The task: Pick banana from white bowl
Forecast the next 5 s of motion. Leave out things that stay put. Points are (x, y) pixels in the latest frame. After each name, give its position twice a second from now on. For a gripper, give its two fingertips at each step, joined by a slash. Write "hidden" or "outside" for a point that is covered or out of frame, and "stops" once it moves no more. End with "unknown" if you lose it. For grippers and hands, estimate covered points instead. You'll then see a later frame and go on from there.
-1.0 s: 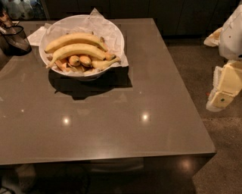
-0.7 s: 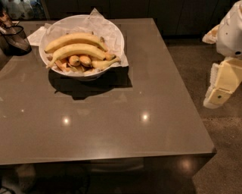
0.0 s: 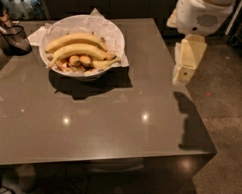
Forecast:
robot gripper with cream fingers: (178, 84)/(169, 25) (175, 82)/(165, 24) (158, 74)/(149, 27) (139, 65)/(131, 27) (123, 56)/(115, 23) (103, 50)/(97, 27) (89, 49)/(84, 30) (86, 54)/(82, 34) (83, 55)/(81, 36) (84, 56)/(82, 37) (85, 57)/(83, 38)

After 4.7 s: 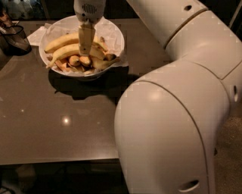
robot gripper with cream fingers: (84, 56)/(82, 38) (85, 57)/(84, 39) (85, 59)/(83, 41) (85, 62)/(84, 43) (87, 63)/(86, 44) (89, 62)/(88, 44) (90, 61)/(89, 46) (90, 61)/(90, 47) (88, 57)/(88, 45) (86, 54)/(86, 43) (87, 55)/(87, 43)

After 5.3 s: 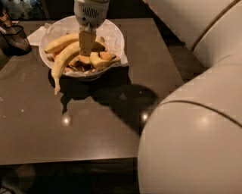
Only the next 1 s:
long yellow banana: (73, 53) (70, 52) (68, 52)

